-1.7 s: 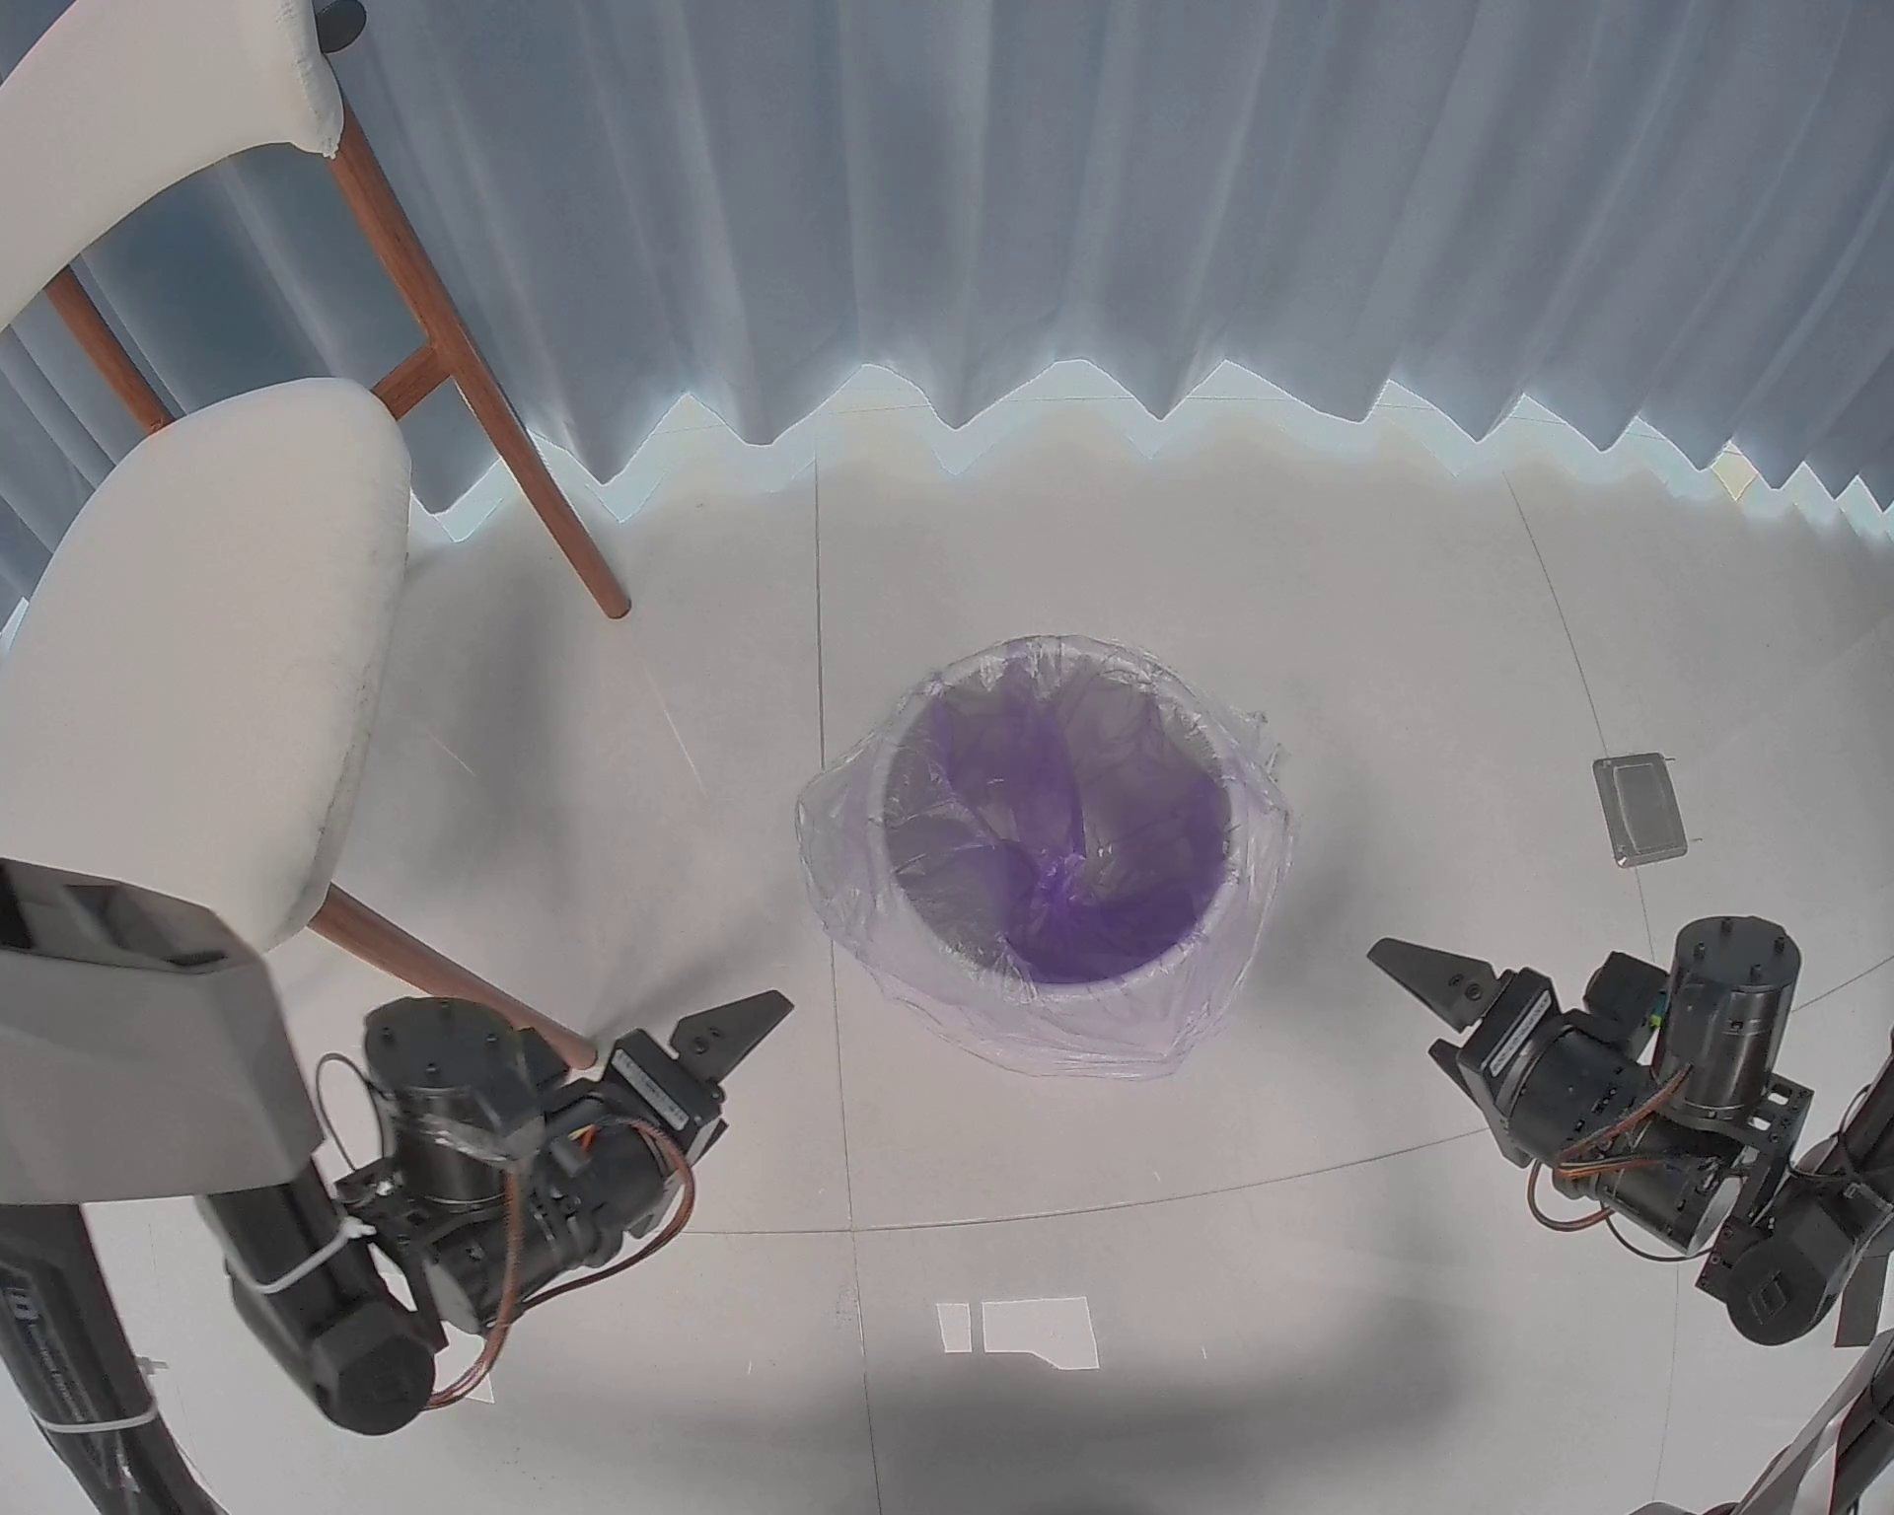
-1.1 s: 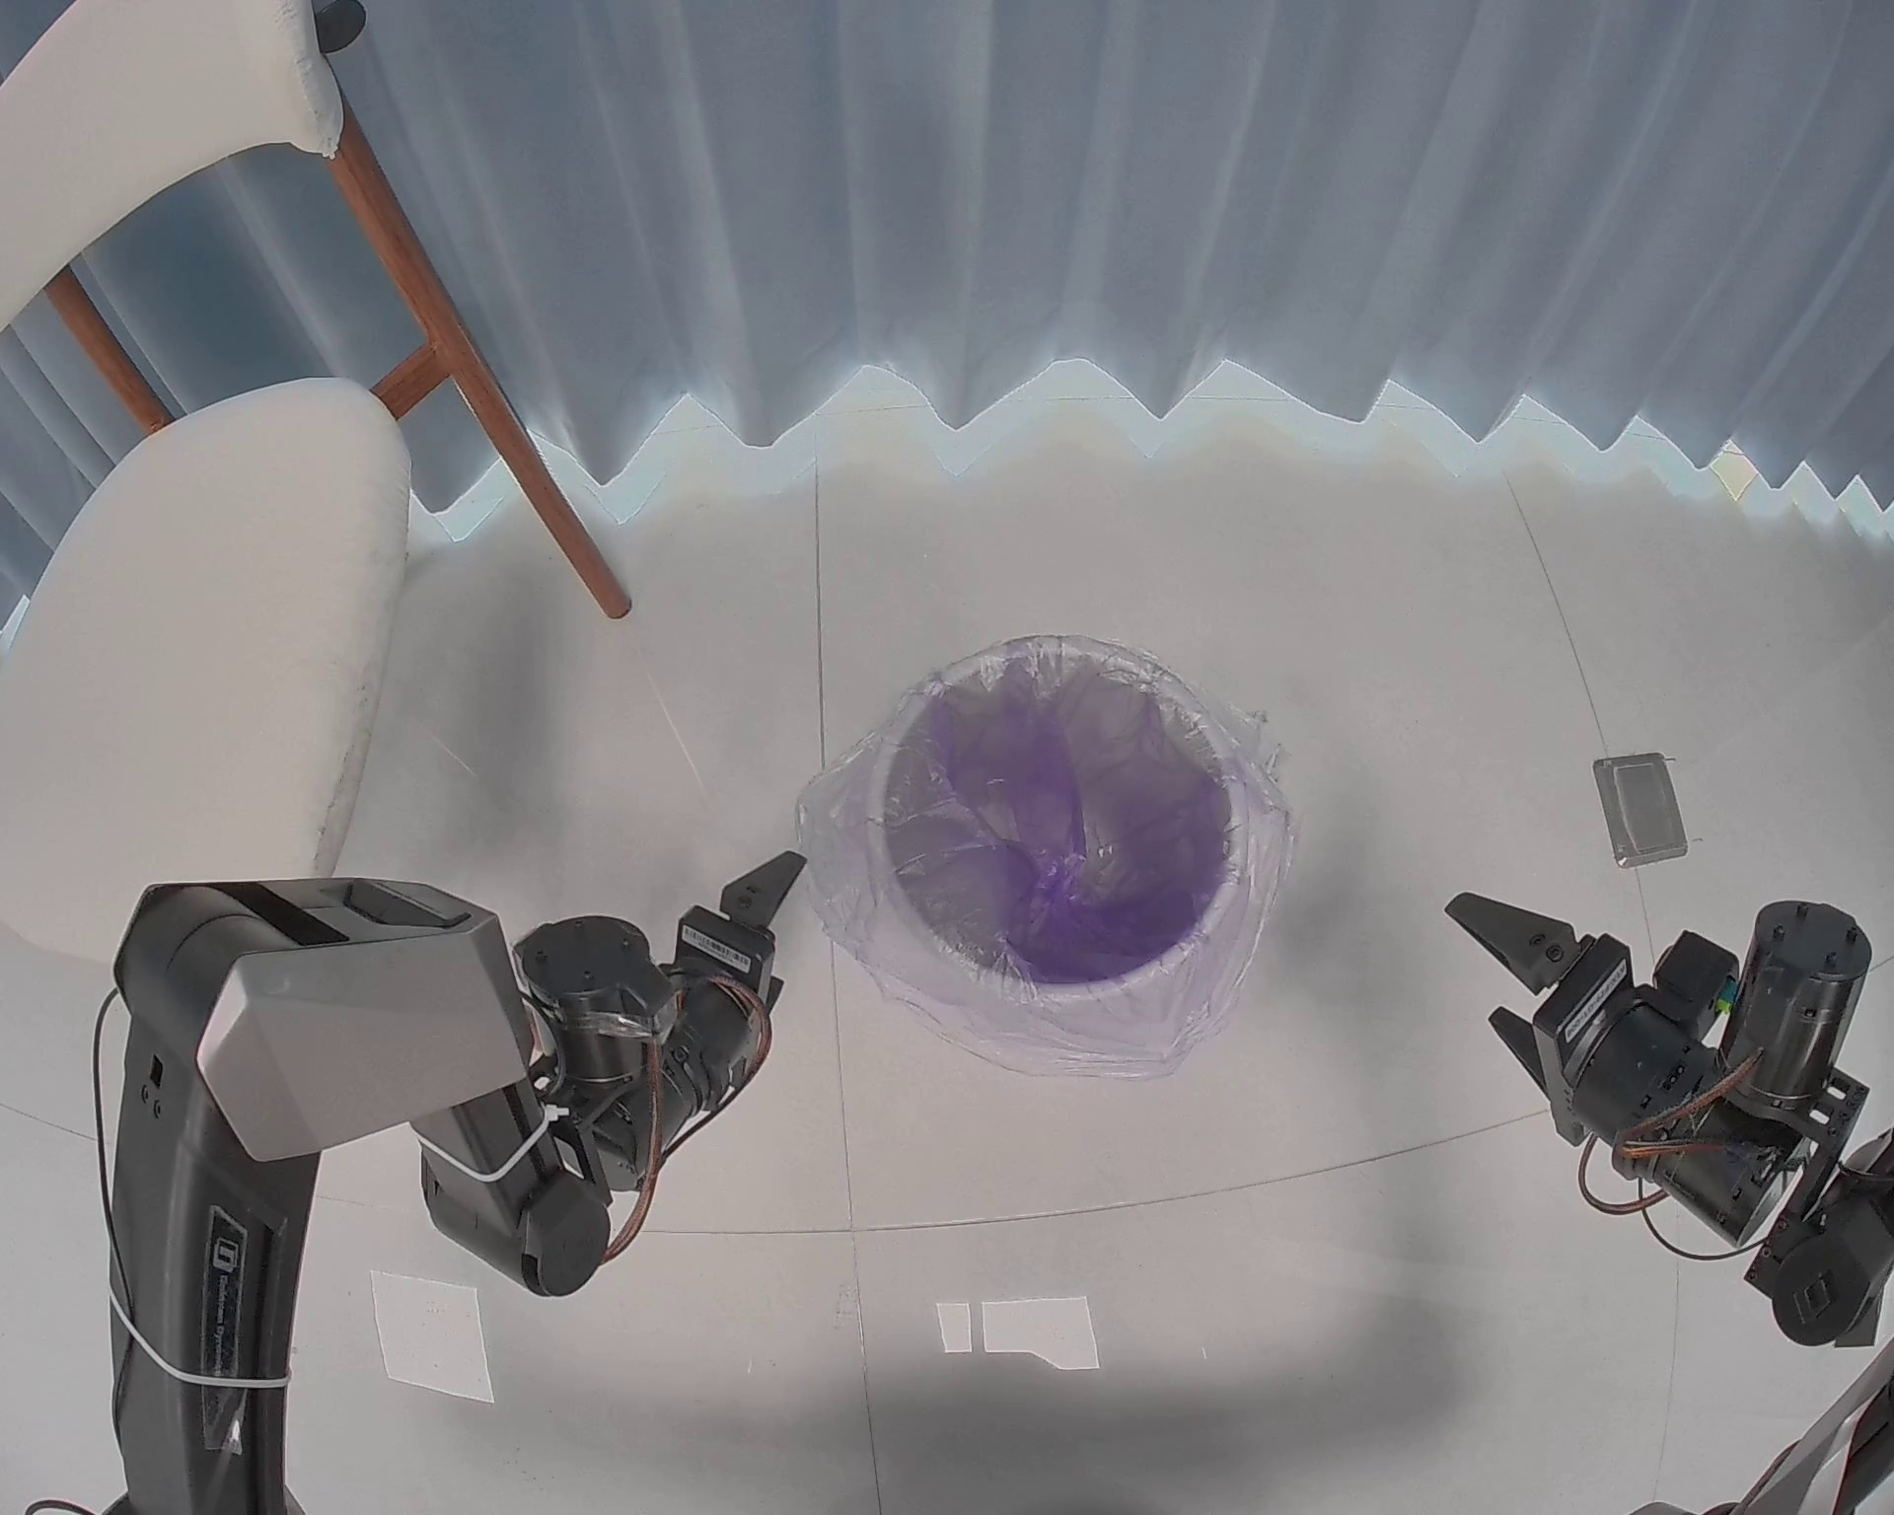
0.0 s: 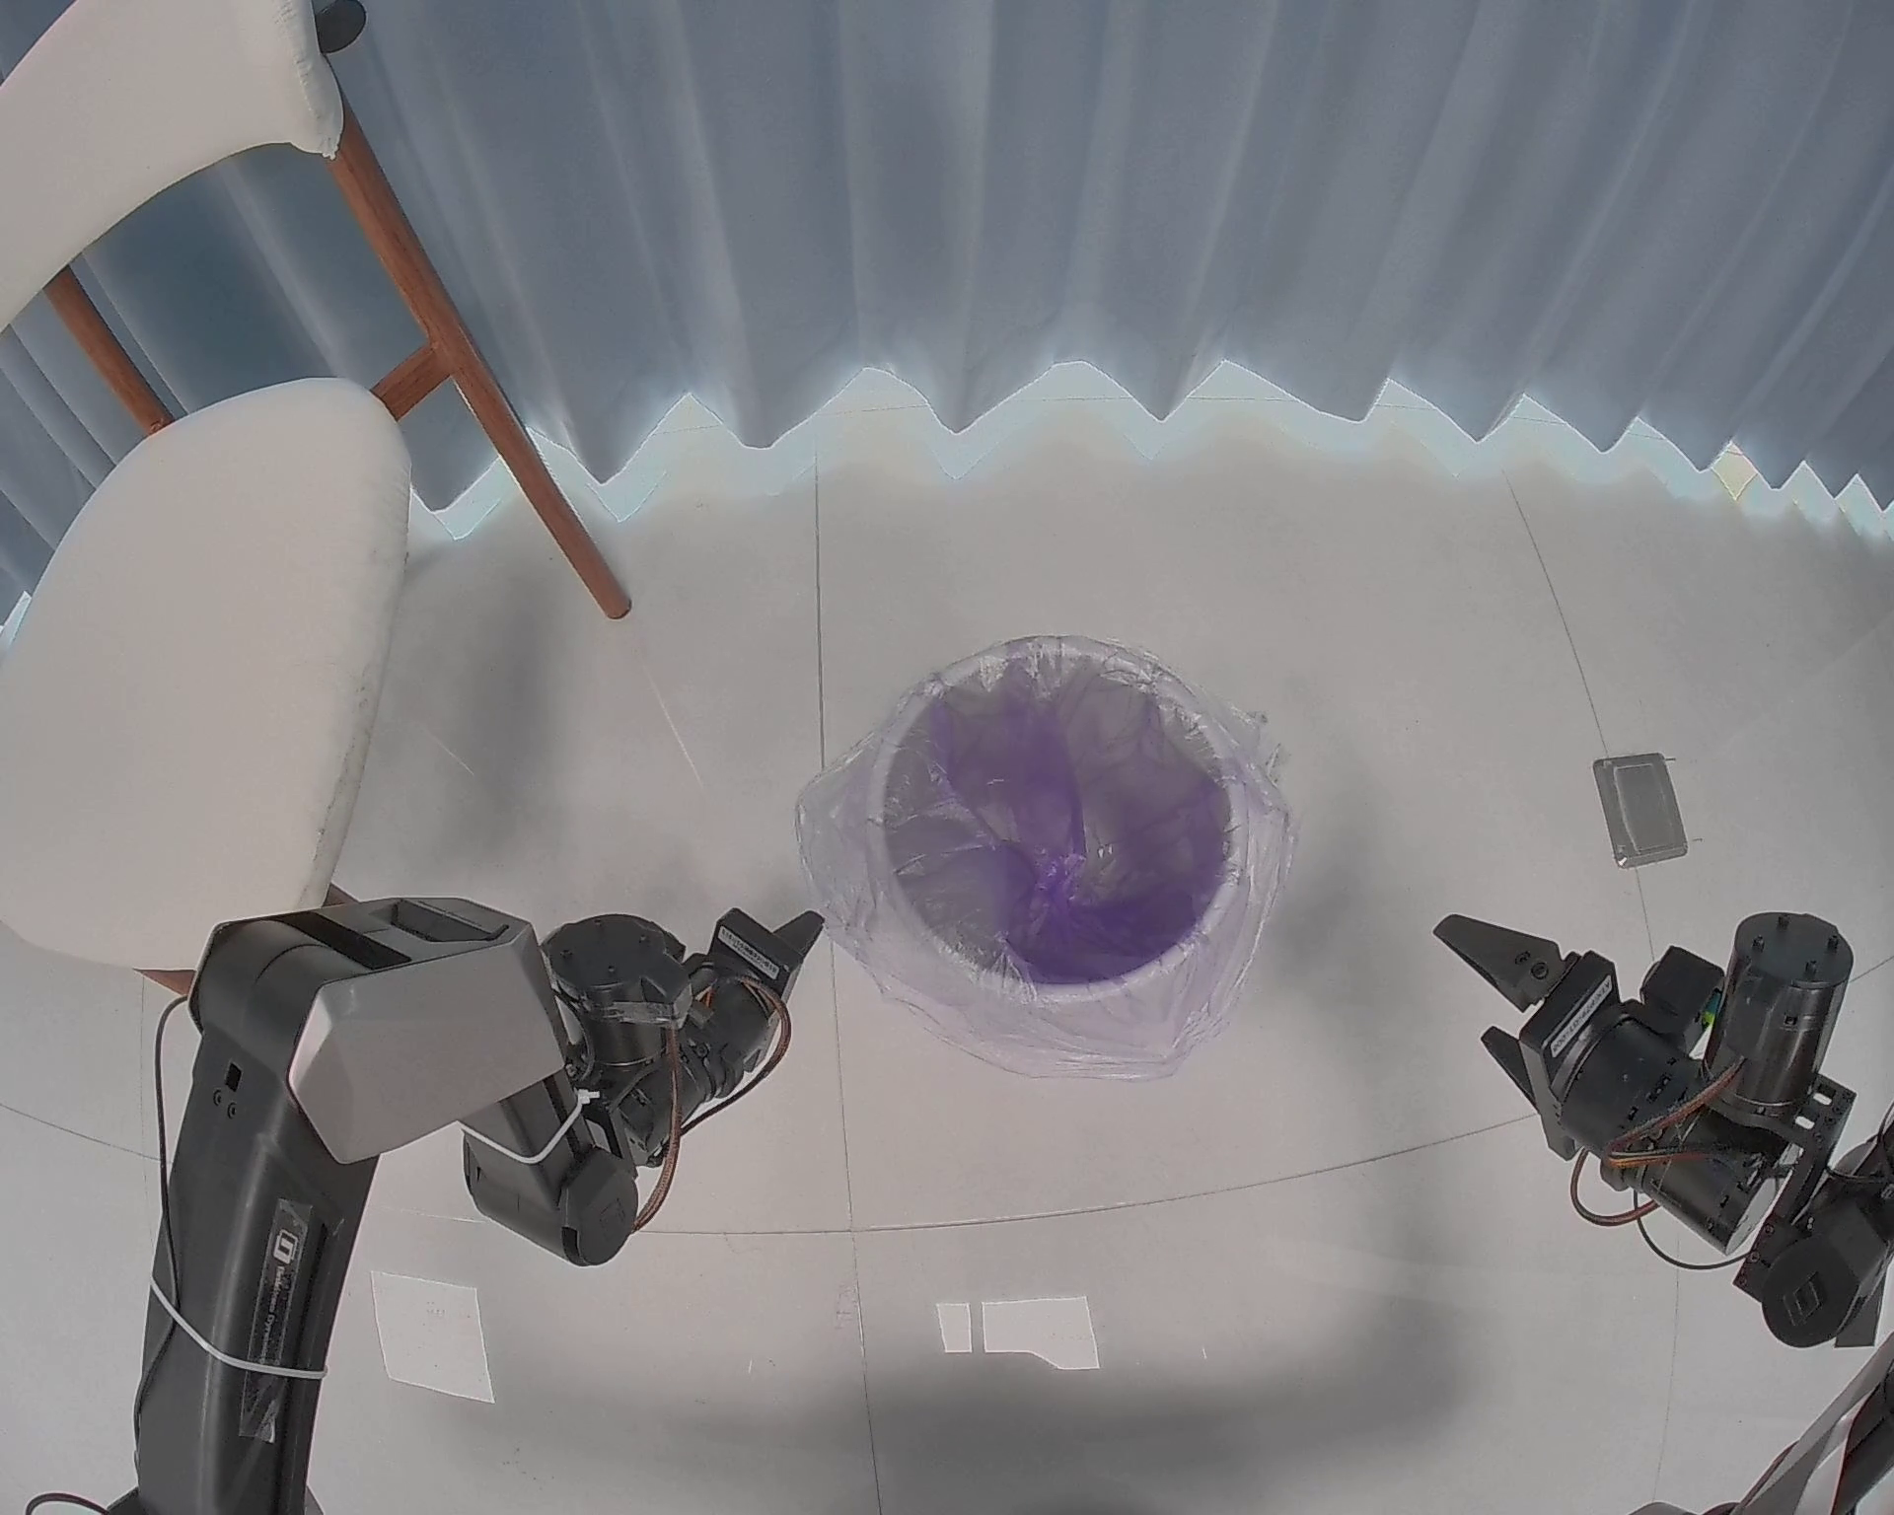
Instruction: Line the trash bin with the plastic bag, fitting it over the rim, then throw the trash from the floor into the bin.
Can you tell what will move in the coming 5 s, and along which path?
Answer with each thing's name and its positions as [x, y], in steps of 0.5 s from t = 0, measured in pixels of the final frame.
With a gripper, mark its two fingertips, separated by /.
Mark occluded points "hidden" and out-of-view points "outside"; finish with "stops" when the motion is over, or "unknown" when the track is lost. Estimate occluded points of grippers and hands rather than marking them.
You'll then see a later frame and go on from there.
round trash bin: [1056, 823] [1056, 823] [1056, 823] [1056, 823] [1056, 823] [1056, 823] [1056, 823] [1055, 878] [1053, 933] [1051, 988] [1051, 1000]
purple plastic bag: [1048, 852] [1048, 852] [1049, 852] [1051, 851] [1054, 855] [1054, 858] [1054, 858] [1051, 905] [1048, 953] [1045, 1000] [1045, 1012]
crumpled white paper: [1219, 763] [1219, 763] [1219, 763] [1219, 763] [1219, 763] [1219, 763] [1219, 763] [1224, 806] [1229, 848] [1234, 891] [1231, 902]
robot's left gripper: [815, 923]/[817, 918] [789, 983]/[807, 929] [828, 951]/[843, 839] [845, 894]/[846, 889] [838, 936]/[840, 931] [809, 956]/[843, 874] [689, 894]/[733, 780] [431, 810]/[463, 711] [383, 804]/[375, 757] [368, 872]/[371, 900] [210, 962]/[287, 1025]
robot's right gripper: [1446, 938]/[1490, 1045] [1442, 946]/[1487, 1053] [1439, 954]/[1485, 1060] [1433, 962]/[1482, 1066] [1435, 970]/[1484, 1073] [1440, 987]/[1489, 1089] [1464, 999]/[1512, 1100] [1577, 927]/[1635, 1007] [1554, 812]/[1616, 881] [1378, 931]/[1475, 983] [1230, 989]/[1364, 1021]

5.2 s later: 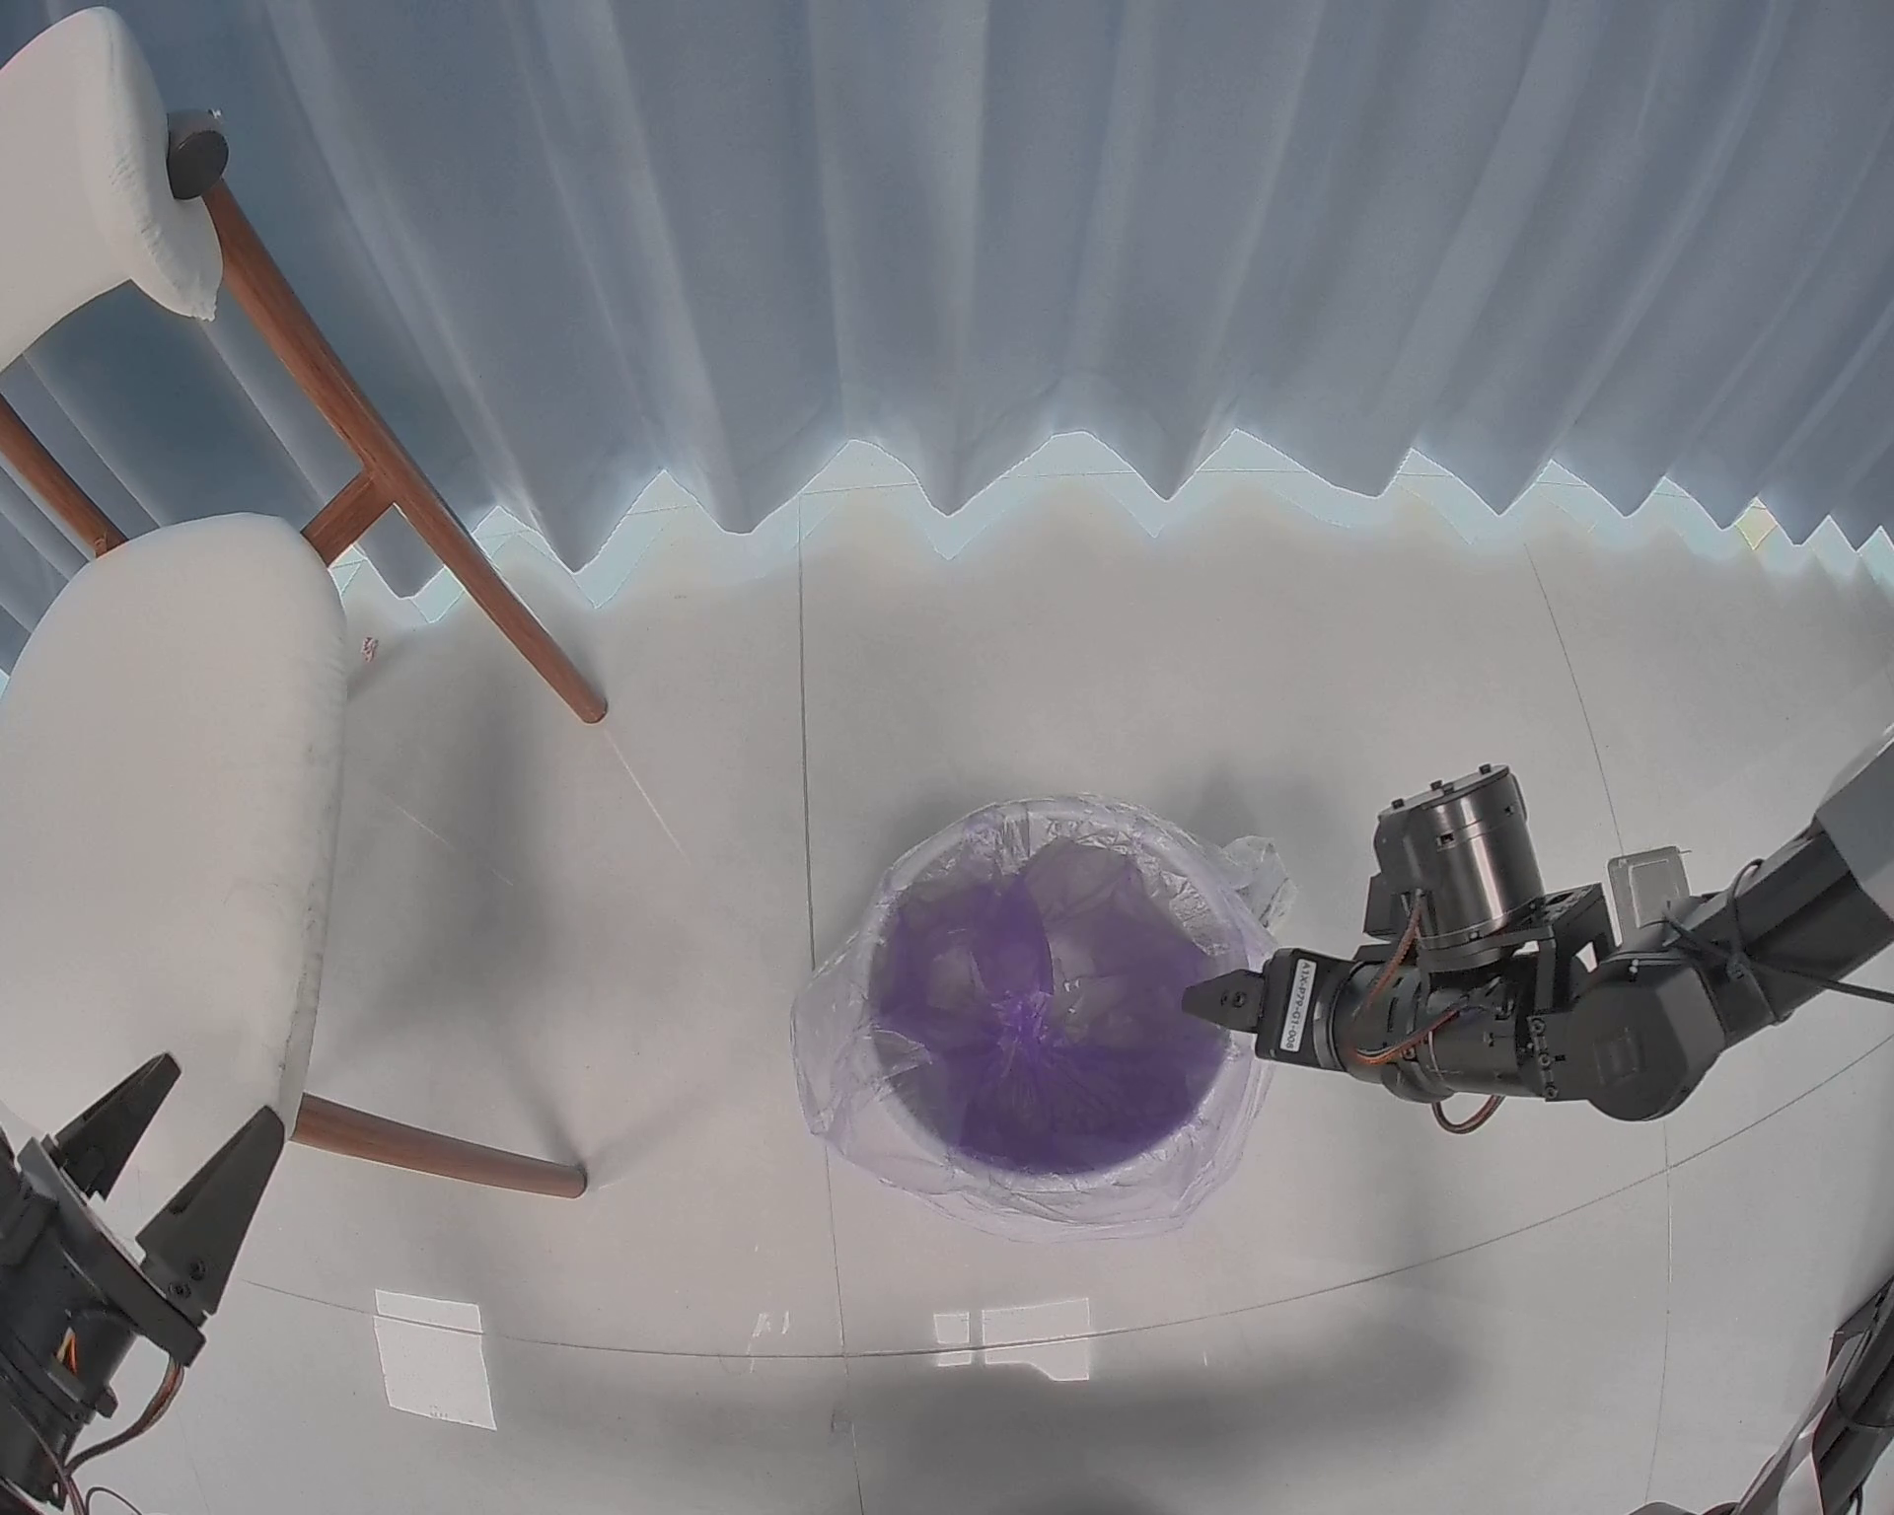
round trash bin: [1051, 1000] [1051, 1000] [1051, 1000] [1039, 1005] [997, 1027] [1009, 1069] [1075, 1151] [1095, 1181] stops
purple plastic bag: [1045, 1012] [1045, 1012] [1045, 1012] [1033, 1015] [987, 1025] [998, 1056] [1065, 1130] [1086, 1163] stops
robot's left gripper: [171, 1061]/[269, 1120] [145, 1288]/[283, 1355] [86, 1261]/[230, 1328] [86, 1261]/[230, 1331] [76, 1268]/[213, 1318] [96, 1273]/[234, 1348] [92, 1272]/[230, 1349] [91, 1271]/[229, 1348] [91, 1271]/[229, 1348] [94, 1273]/[232, 1351] [14, 1121]/[107, 1238]
robot's right gripper: [1197, 1006]/[1334, 1033] [1163, 1041]/[1299, 1063] [1135, 1048]/[1267, 1072] [1129, 1047]/[1229, 1067] [1148, 1052]/[1166, 1055] [1119, 1014]/[1137, 1009] [1124, 1016]/[1134, 1000] [1123, 1029]/[1132, 1009] [1063, 1040]/[1135, 922] [1134, 866]/[1251, 831] [1476, 905]/[1558, 992]

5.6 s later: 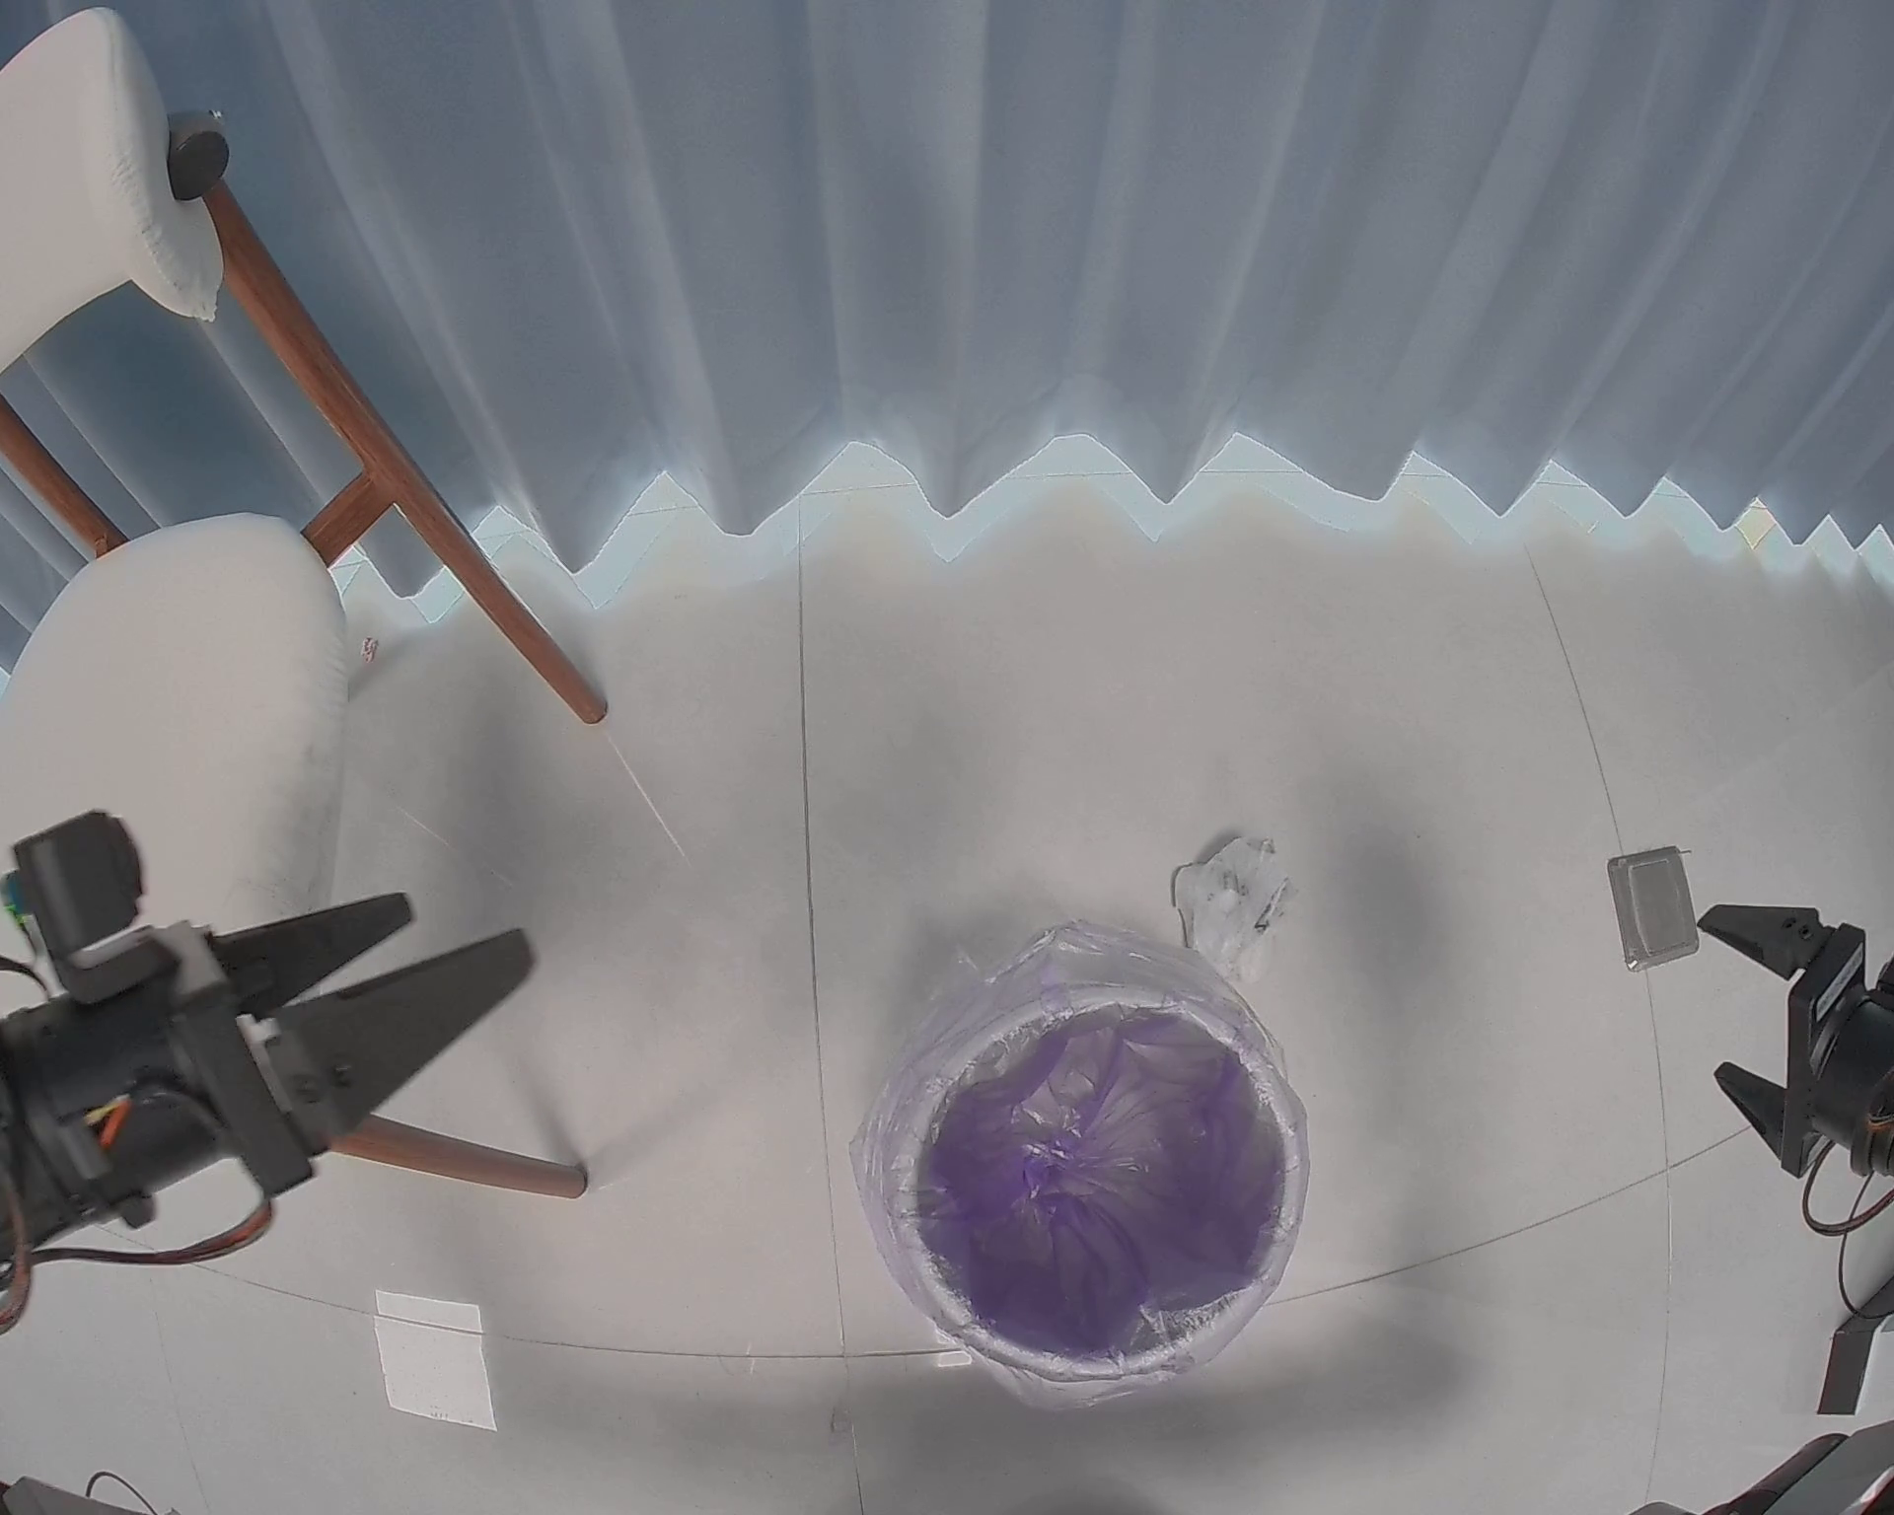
robot's left gripper: [412, 907]/[524, 953] [686, 1117]/[831, 1136] [761, 1131]/[895, 1151] [728, 1154]/[852, 1163] [752, 1147]/[874, 1156] [759, 1149]/[881, 1152] [777, 1077]/[822, 1073] [787, 1129]/[796, 1129] [758, 1101]/[885, 1099] [782, 1112]/[908, 1119] [785, 1082]/[906, 1077]
robot's right gripper: [1709, 929]/[1724, 1078] [1805, 859]/[1797, 1033] [1791, 813]/[1794, 987] [1762, 808]/[1773, 979] [1758, 818]/[1772, 985] [1756, 825]/[1770, 991] [1751, 842]/[1768, 1005] [1746, 858]/[1763, 1019] [1744, 868]/[1761, 1028] stops

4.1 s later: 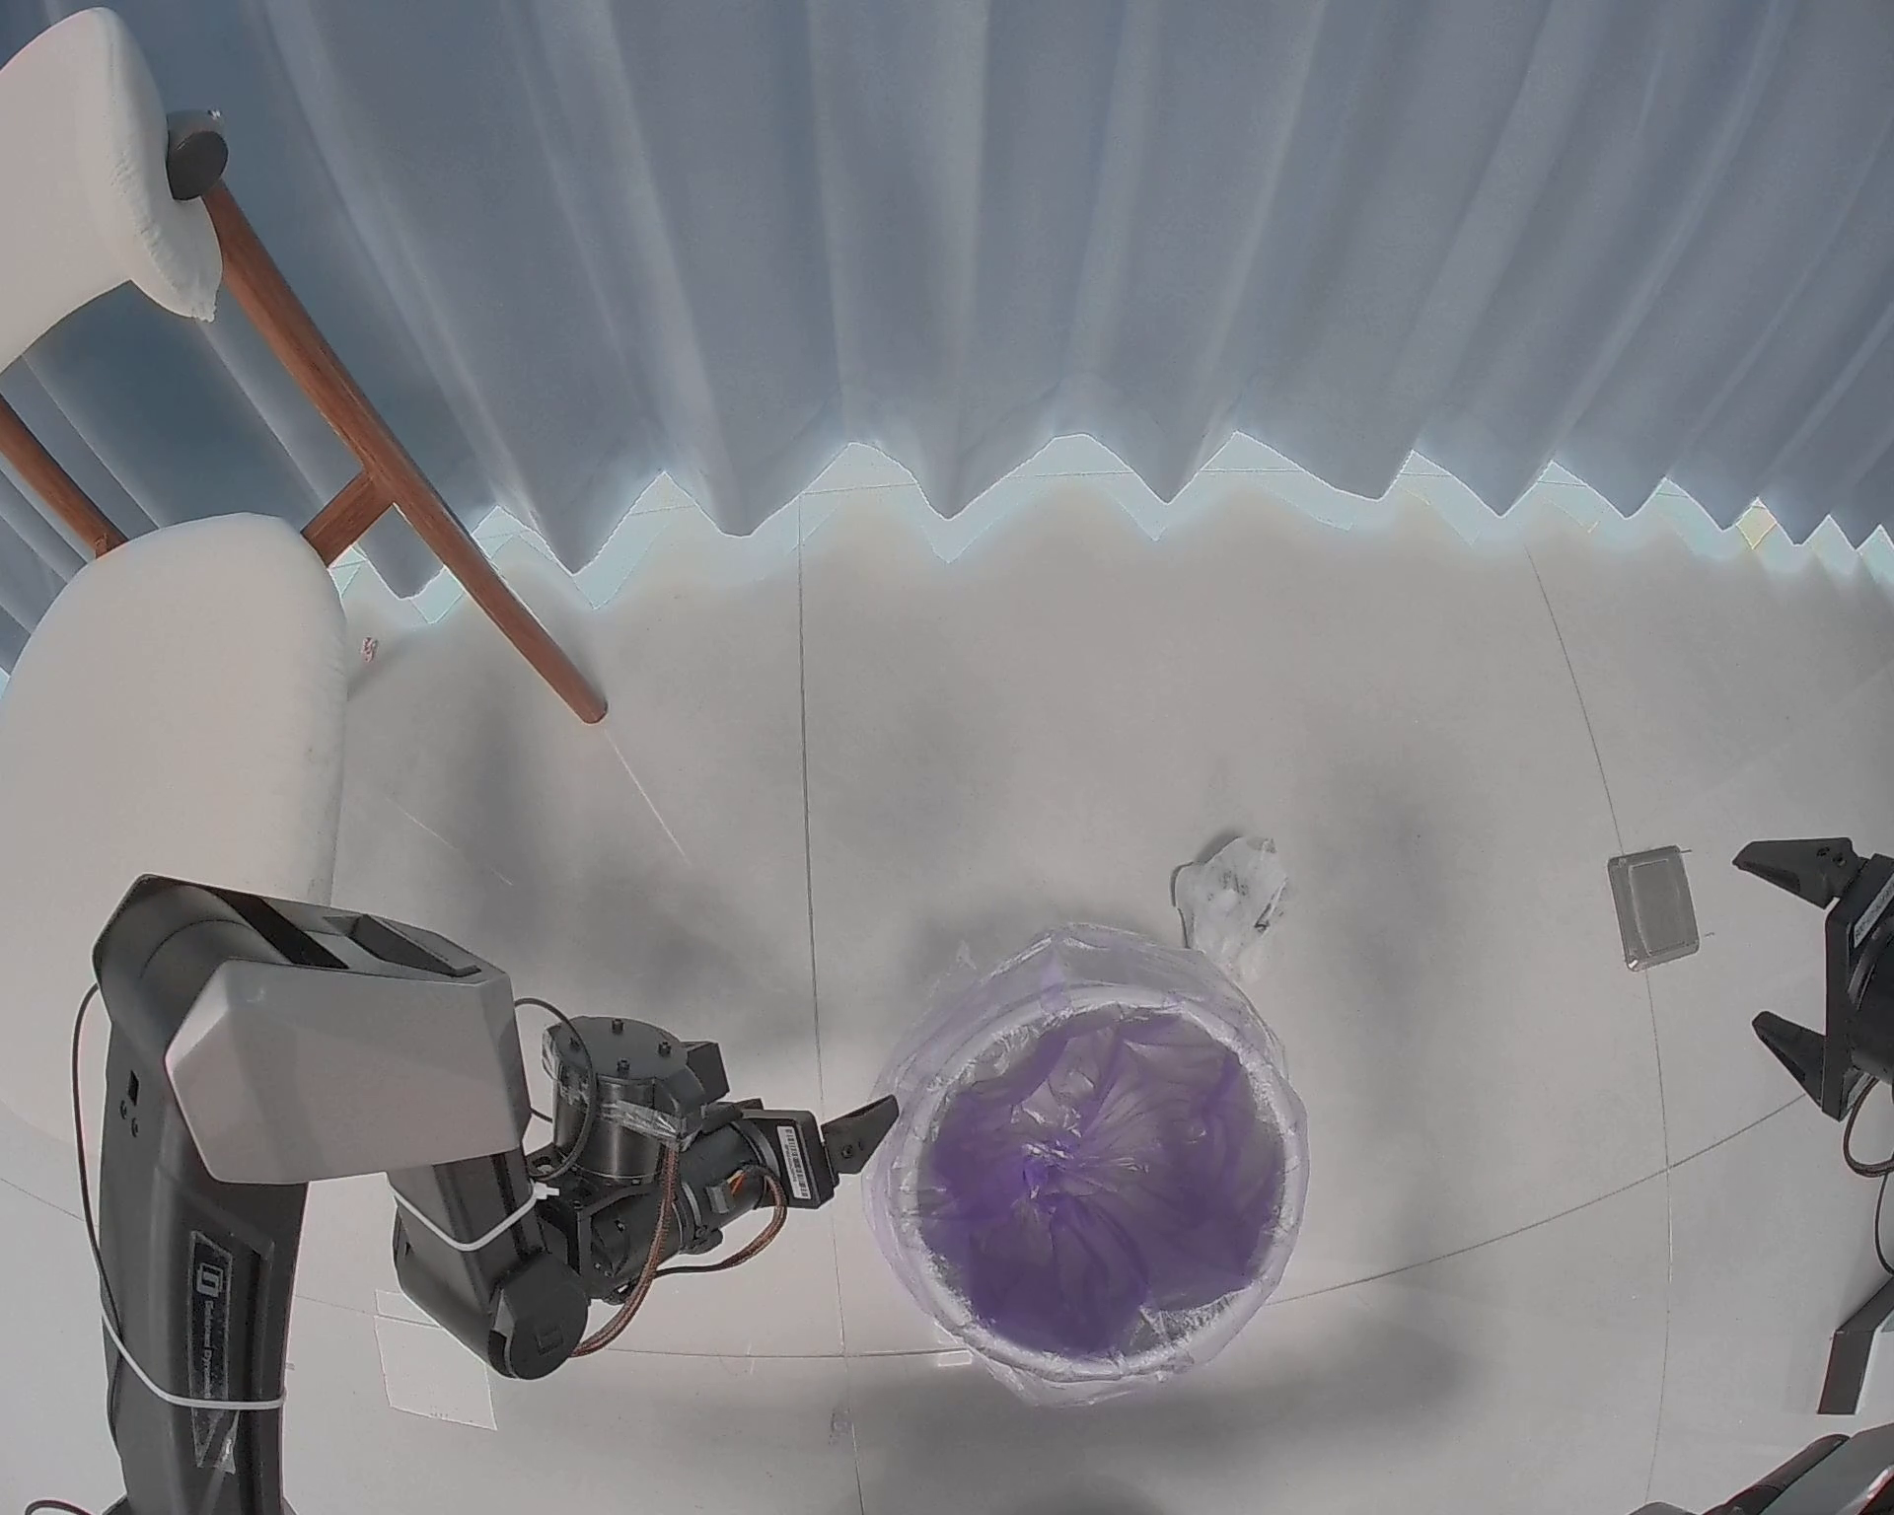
round trash bin: [1095, 1181] [1095, 1181] [1095, 1181] [1098, 1181] [1098, 1181] [1098, 1181] [1098, 1181] [1098, 1181] [1091, 1178] [1080, 1175] [1025, 1153]
purple plastic bag: [1089, 1166] [1089, 1166] [1090, 1166] [1092, 1166] [1090, 1166] [1089, 1166] [1089, 1166] [1089, 1166] [1085, 1165] [1077, 1163] [1020, 1148]
robot's left gripper: [762, 1105]/[888, 1105] [784, 1124]/[910, 1130] [785, 1075]/[905, 1069] [773, 1057]/[891, 1047] [757, 1058]/[879, 1046] [668, 1065]/[806, 1052] [485, 892]/[589, 817] [348, 857]/[404, 757] [375, 862]/[459, 804] [397, 909]/[498, 872] [394, 921]/[496, 884]
robot's right gripper: [1744, 868]/[1761, 1028] [1743, 871]/[1761, 1029] [1739, 885]/[1758, 1041] [1733, 902]/[1753, 1057] [1730, 918]/[1749, 1071] [1722, 956]/[1748, 1099] [1725, 1027]/[1753, 1154] [1612, 1104]/[1689, 1164] [1414, 1219]/[1523, 1202] [1268, 1231]/[1376, 1179] [1193, 1165]/[1300, 1117]

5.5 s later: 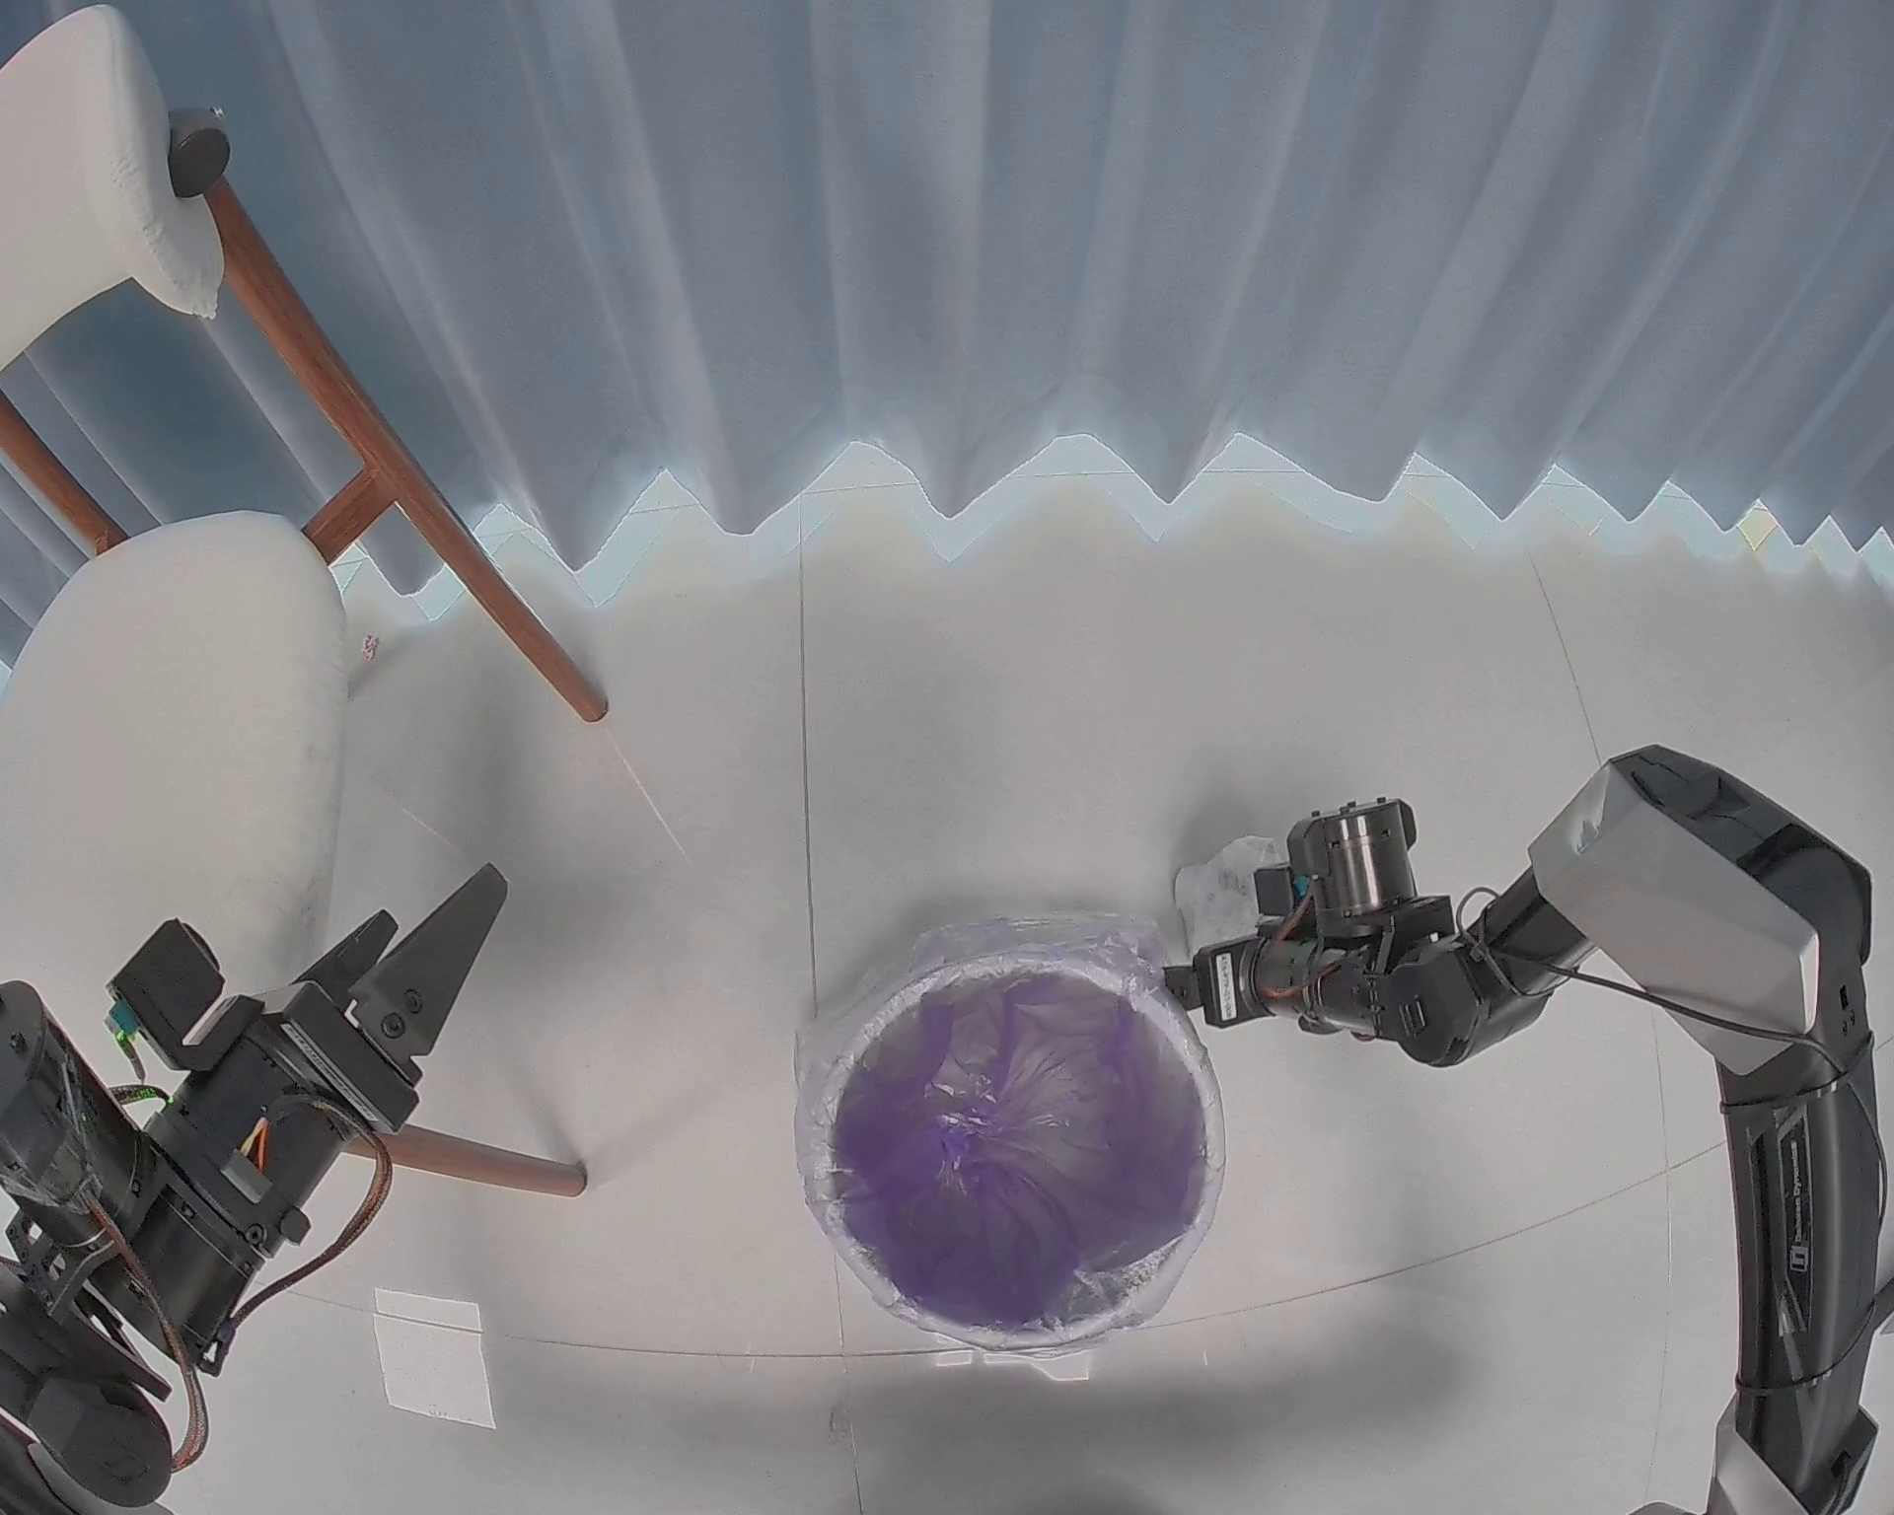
crumpled white paper: [1231, 902] [1231, 902] [1231, 902] [1231, 902] [1231, 902] [1231, 902] [1255, 893] [1291, 884] [1241, 957] [1168, 1052] [1103, 1127]
robot's left gripper: [388, 920]/[491, 883] [389, 933]/[498, 906] [409, 953]/[527, 933] [401, 954]/[519, 931] [400, 954]/[518, 932] [398, 955]/[517, 931] [399, 955]/[517, 932] [383, 941]/[499, 916] [335, 902]/[439, 870] [230, 817]/[335, 823] [78, 966]/[186, 995]
robot's right gripper: [1157, 981]/[1267, 951] [1248, 922]/[1358, 904] [1252, 895]/[1356, 885] [1210, 900]/[1320, 906] [1286, 831]/[1390, 851] [1241, 868]/[1339, 881] [1280, 873]/[1288, 874] [1358, 839]/[1367, 841] [1324, 1212]/[1334, 1204] [1235, 1187]/[1245, 1178] [1154, 1092]/[1165, 1084]

